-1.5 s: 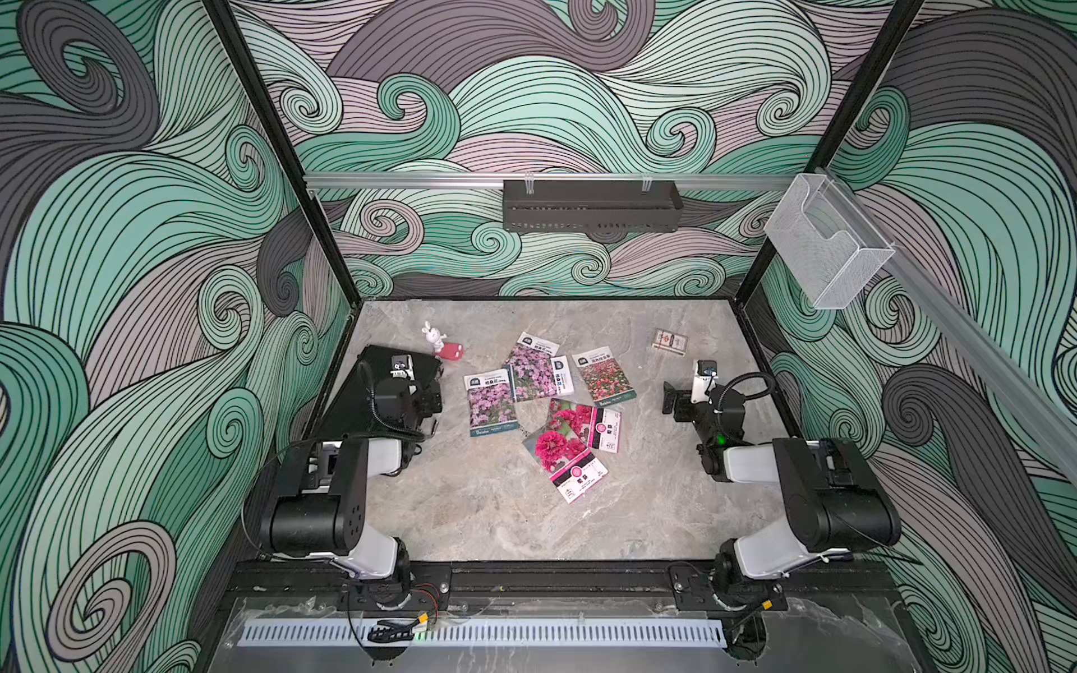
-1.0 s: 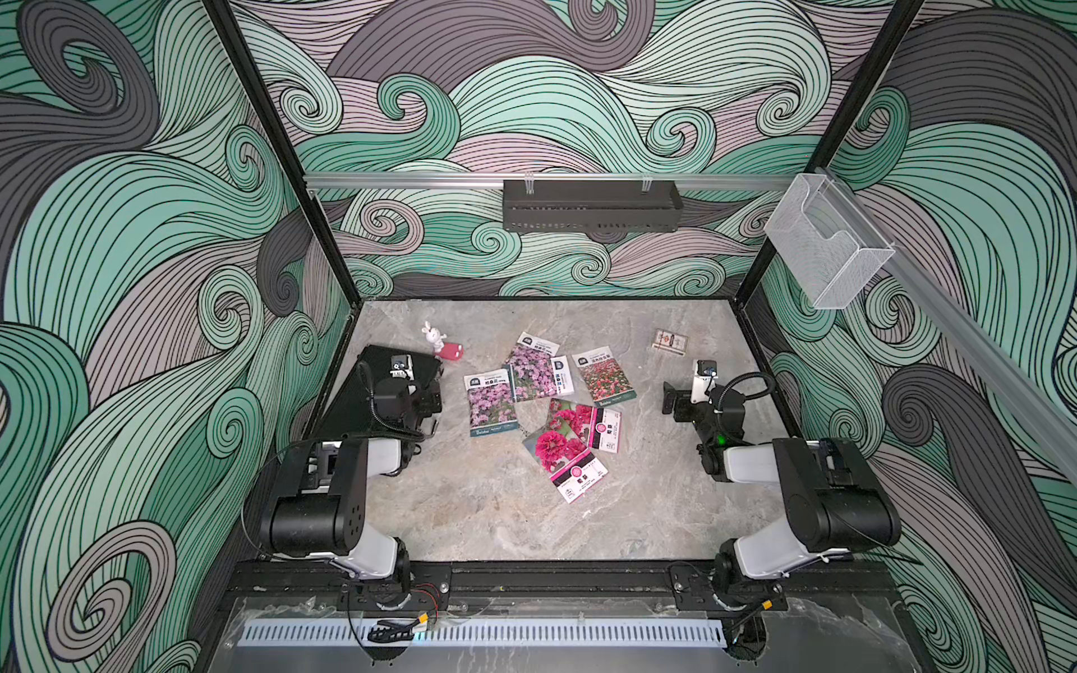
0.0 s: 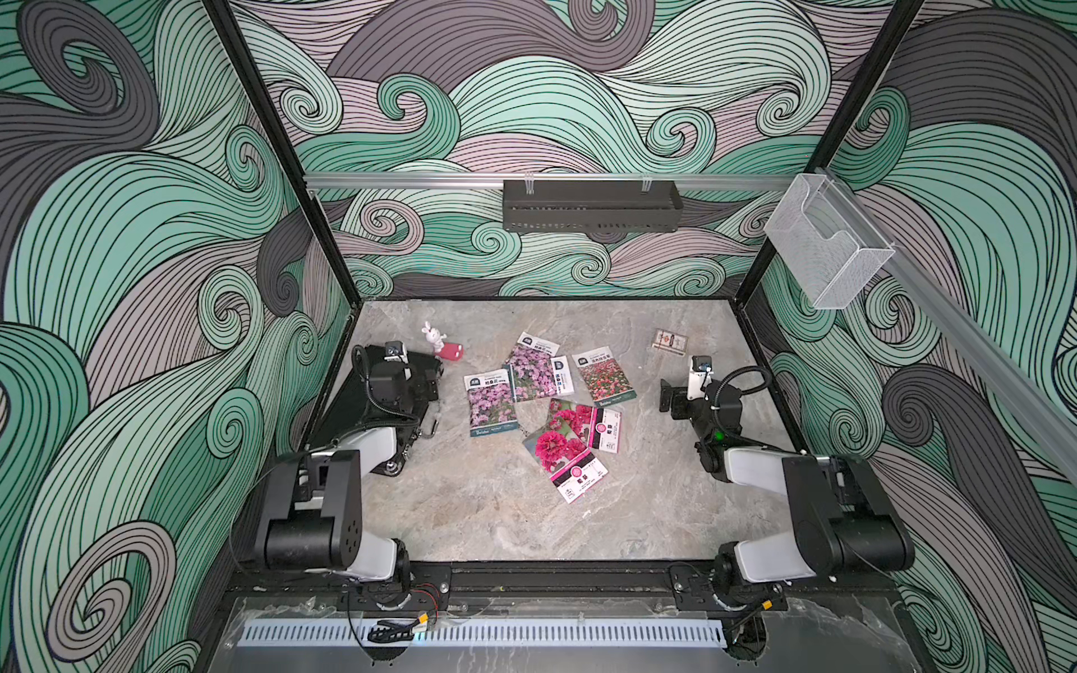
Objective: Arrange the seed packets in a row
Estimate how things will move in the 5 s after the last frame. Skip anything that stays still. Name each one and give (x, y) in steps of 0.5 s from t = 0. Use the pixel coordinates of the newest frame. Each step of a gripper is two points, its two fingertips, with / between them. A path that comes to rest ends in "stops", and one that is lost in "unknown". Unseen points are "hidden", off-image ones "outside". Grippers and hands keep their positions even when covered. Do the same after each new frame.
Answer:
robot's left gripper: (388, 378)/(428, 373) (386, 349)/(429, 338) (465, 394)/(494, 388) (472, 416)/(498, 409) (493, 399)/(518, 393) (506, 399)/(521, 398) (509, 404)/(520, 403) (502, 412)/(512, 411) (496, 412)/(502, 412) (484, 404)/(498, 405) (487, 387)/(508, 387)
robot's right gripper: (662, 381)/(703, 379) (597, 348)/(635, 334) (554, 372)/(582, 369) (546, 384)/(572, 381) (554, 388)/(581, 385) (579, 377)/(607, 377) (579, 377)/(606, 377) (579, 377)/(607, 377) (578, 379)/(606, 379) (564, 388)/(590, 389) (555, 387)/(574, 389)

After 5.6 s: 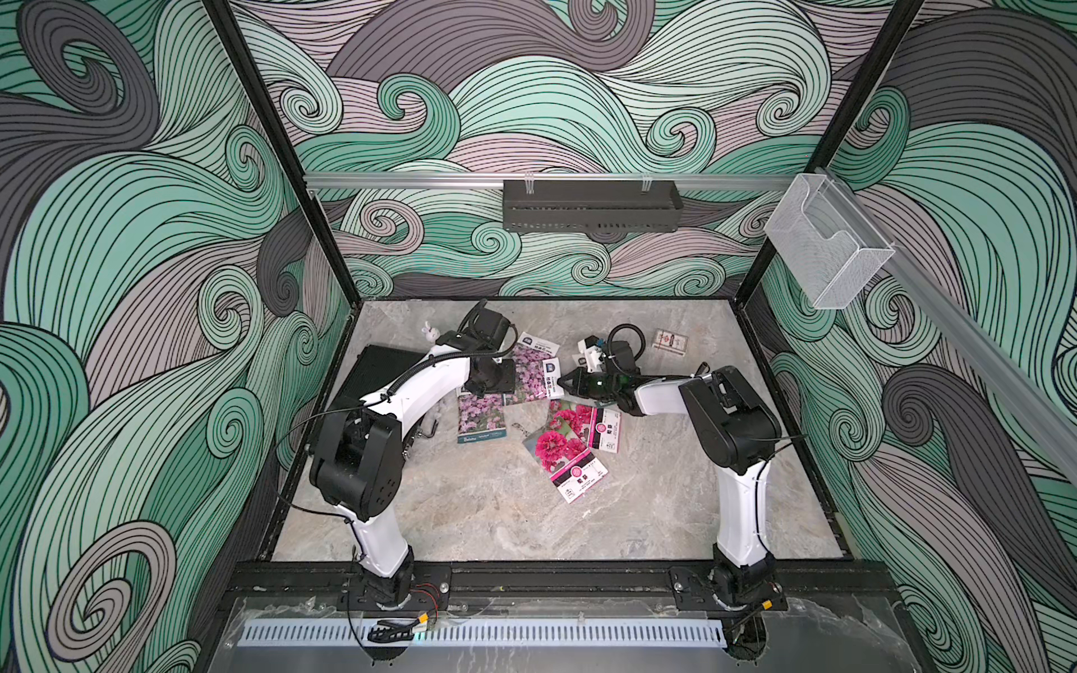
purple flower seed packet: (532, 380) (538, 368) (558, 362) (571, 366) (571, 375) (573, 370) (576, 375) (577, 369) (530, 336) (494, 352) (483, 356)
robot's left gripper: (492, 387)/(513, 386) (495, 384)/(518, 383) (518, 352)/(537, 354) (526, 358)/(541, 365) (539, 355)/(551, 365) (554, 351)/(562, 362) (565, 363)/(565, 364) (560, 359)/(561, 360) (513, 331)/(513, 331) (475, 348)/(476, 348) (462, 355)/(463, 354)
robot's right gripper: (558, 381)/(559, 382) (562, 367)/(563, 367) (589, 347)/(589, 347) (593, 361)/(593, 361) (593, 367)/(593, 367) (595, 361)/(595, 360) (597, 358)/(597, 358) (597, 353)/(610, 346) (601, 349)/(624, 345) (561, 420)/(582, 410) (527, 462)/(548, 449)

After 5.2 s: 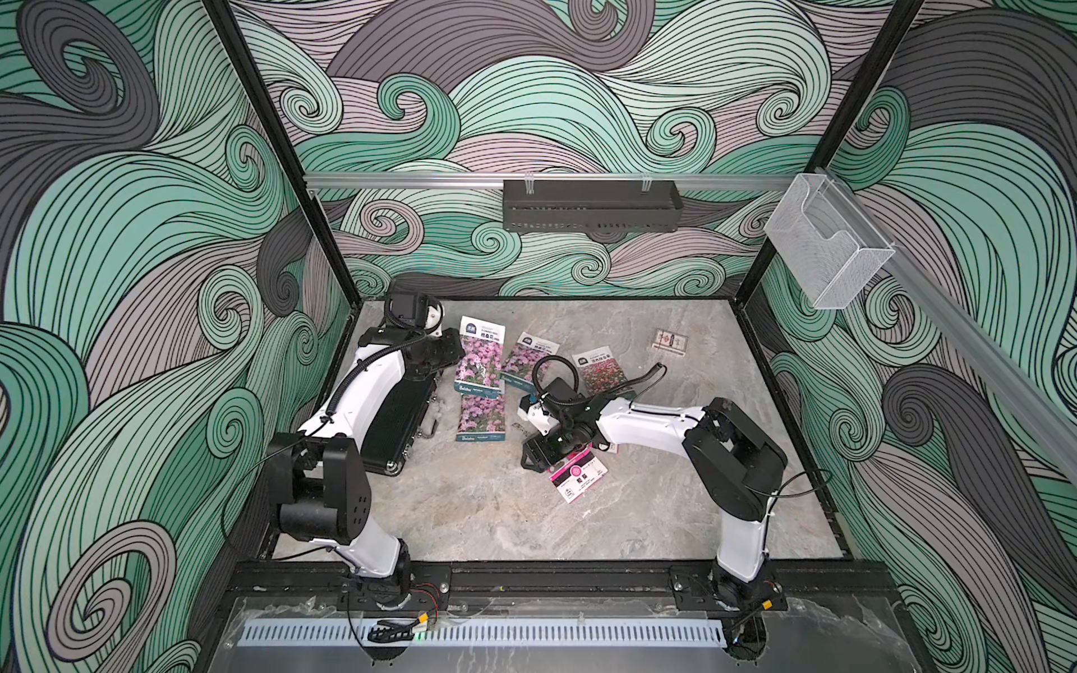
purple flower seed packet: (480, 357) (482, 355) (485, 353) (485, 353) (519, 372) (501, 381) (486, 383) (483, 380) (488, 382) (500, 382) (499, 378)
purple flower seed packet: (530, 363) (530, 363) (530, 363) (530, 363) (530, 363) (530, 363) (530, 363) (540, 367) (556, 372) stops
orange flower seed packet: (604, 377) (628, 368) (648, 360) stops
bright pink flower seed packet: (565, 459) (608, 432) (646, 409) (656, 407) stops
bright pink flower seed packet: (582, 426) (628, 410) (669, 397) (676, 394) (676, 394) (676, 394) (676, 394) (676, 394) (676, 394) (676, 394) hidden
robot's left gripper: (462, 355)/(463, 354) (464, 353)/(465, 353) (466, 352)/(467, 351) (469, 352)/(470, 351) (503, 369)/(504, 368) (478, 366)/(479, 366) (467, 380)/(468, 379) (466, 379)/(467, 379) (472, 380)/(474, 380) (489, 381)/(490, 381) (481, 376)/(483, 376)
robot's right gripper: (524, 465)/(544, 452) (544, 437)/(567, 426) (606, 398)/(632, 396) (564, 367)/(587, 367) (580, 352)/(601, 358) (525, 351)/(544, 352) (509, 366)/(531, 364) (517, 372)/(540, 372) (579, 390)/(605, 390) (583, 361)/(609, 361) (536, 354)/(558, 350)

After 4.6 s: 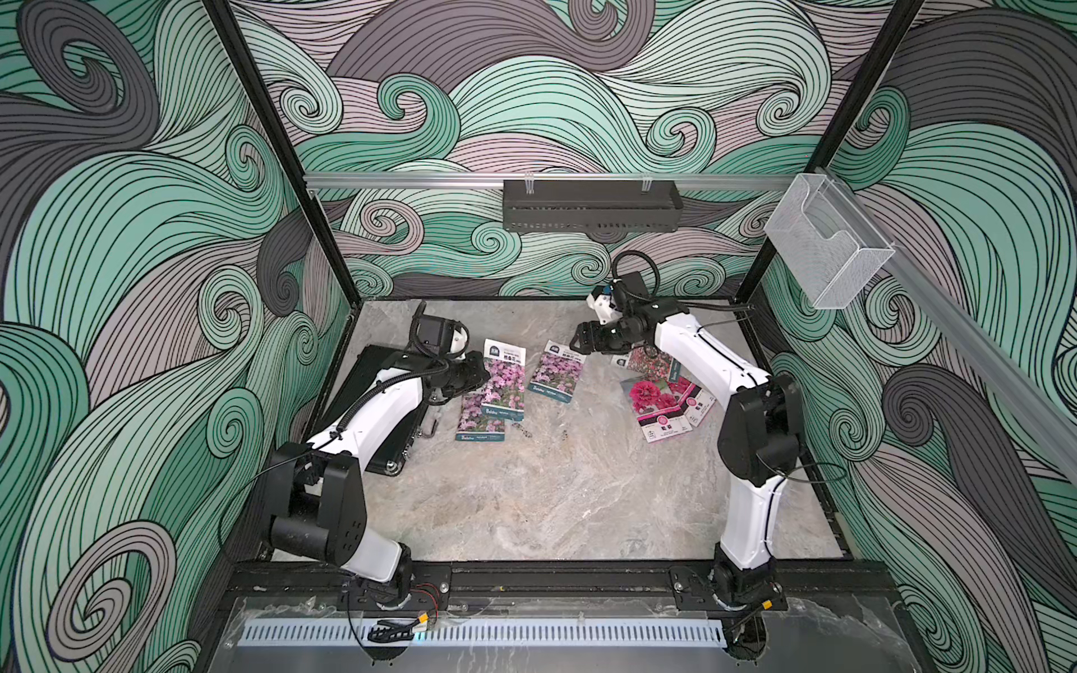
purple flower seed packet: (503, 380) (498, 377) (498, 377) (498, 378) (507, 384) (519, 393) (527, 402) (534, 412) stops
purple flower seed packet: (557, 372) (557, 372) (558, 373) (578, 388) (594, 403) stops
robot's left gripper: (487, 377)/(488, 377) (481, 375)/(482, 375) (482, 375)/(483, 375) (482, 375)/(484, 375) (490, 380)/(491, 380) (511, 390)/(512, 389) (519, 402)/(520, 401) (506, 412)/(521, 405) (495, 368)/(513, 363) (479, 380)/(496, 374) (482, 380)/(500, 374)
robot's right gripper: (571, 347)/(595, 348) (534, 361)/(556, 357) (540, 387)/(563, 381) (561, 406)/(585, 397) (601, 431)/(627, 420) (593, 387)/(618, 383) (588, 390)/(611, 388) (586, 391)/(610, 389) (556, 414)/(579, 408) (545, 437)/(569, 433) (535, 438)/(558, 435)

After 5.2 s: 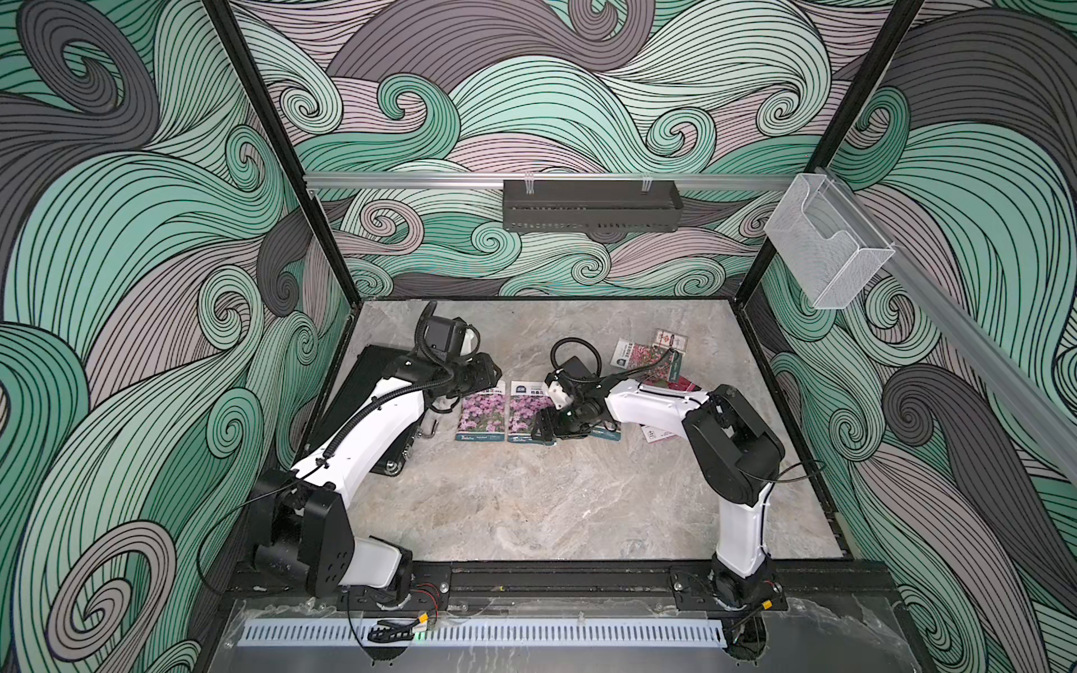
robot's left gripper: (482, 379)/(499, 373) (483, 379)/(500, 373) (514, 393)/(525, 390) (530, 395)/(540, 393) (529, 398)/(539, 396) (527, 401)/(536, 398) (526, 401)/(536, 398) (526, 401)/(535, 397) (527, 397)/(537, 393) (523, 359)/(534, 354) (509, 371)/(522, 367)
robot's right gripper: (533, 437)/(556, 436) (540, 435)/(563, 433) (574, 385)/(596, 387) (589, 394)/(611, 396) (590, 397)/(613, 399) (590, 397)/(613, 399) (590, 398)/(613, 400) (591, 400)/(614, 402) (563, 415)/(584, 414) (550, 415)/(569, 418) (537, 401)/(556, 403)

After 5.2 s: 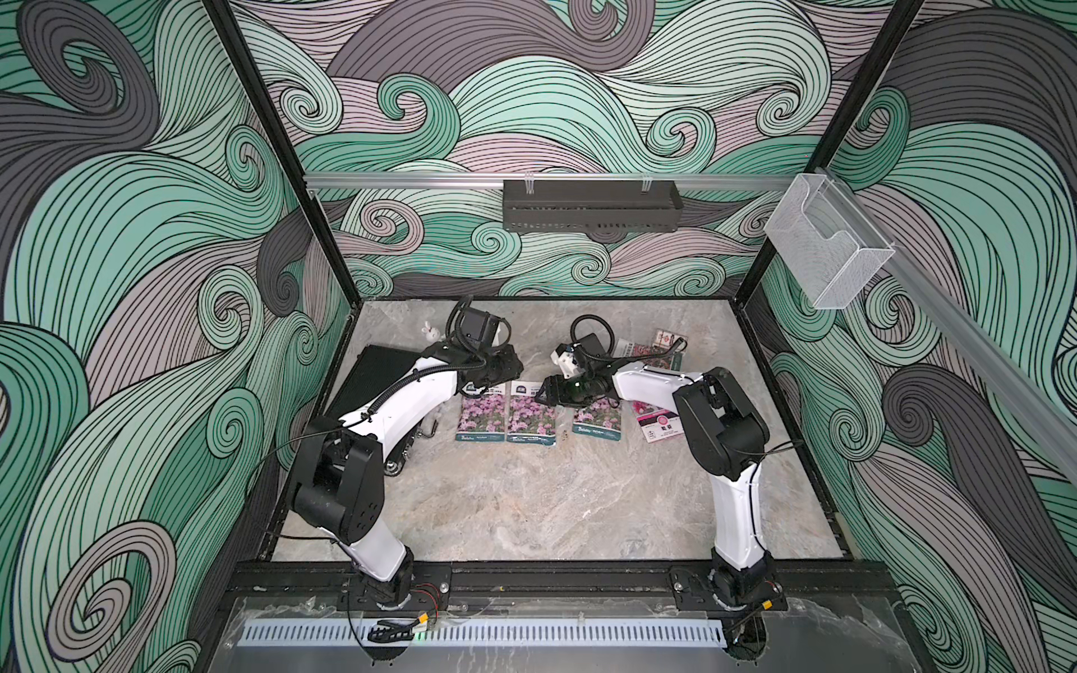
robot's left gripper: (508, 371)/(521, 367) (507, 371)/(519, 366) (505, 373)/(518, 368) (507, 374)/(519, 369) (506, 374)/(519, 370) (507, 375)/(519, 370) (528, 389)/(542, 385) (561, 402)/(575, 399) (568, 404)/(581, 402) (570, 408)/(583, 406) (566, 413)/(580, 411)
robot's right gripper: (536, 399)/(555, 401) (534, 396)/(553, 398) (550, 412)/(570, 414) (545, 434)/(566, 433) (537, 438)/(558, 437) (546, 432)/(566, 431) (596, 385)/(617, 390) (601, 401)/(621, 407) (604, 403)/(624, 409) (598, 400)/(617, 406) (590, 404)/(610, 409)

